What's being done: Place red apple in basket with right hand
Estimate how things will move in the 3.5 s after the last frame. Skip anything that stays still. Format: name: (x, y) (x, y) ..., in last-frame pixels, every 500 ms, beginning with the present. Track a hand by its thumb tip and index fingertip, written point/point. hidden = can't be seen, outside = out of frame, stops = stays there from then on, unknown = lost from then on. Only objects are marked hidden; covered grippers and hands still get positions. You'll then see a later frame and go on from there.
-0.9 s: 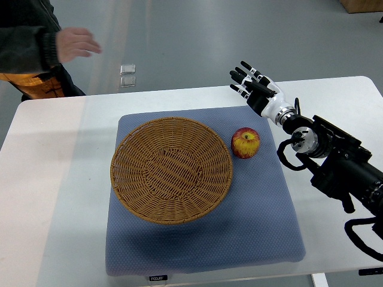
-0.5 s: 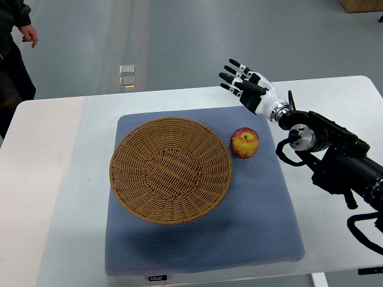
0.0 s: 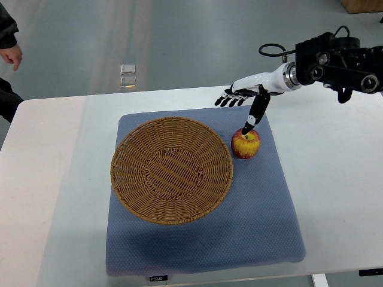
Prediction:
red apple: (245, 143) (245, 143) (245, 143) (245, 116) (197, 123) (177, 140) (167, 157) (161, 167)
black and white robot hand: (244, 133)/(216, 104) (257, 147)/(230, 121) (255, 154)/(232, 129) (253, 128)/(234, 105) (206, 135)/(184, 110) (187, 151)/(163, 128) (177, 168)/(153, 146) (172, 178)/(146, 157)

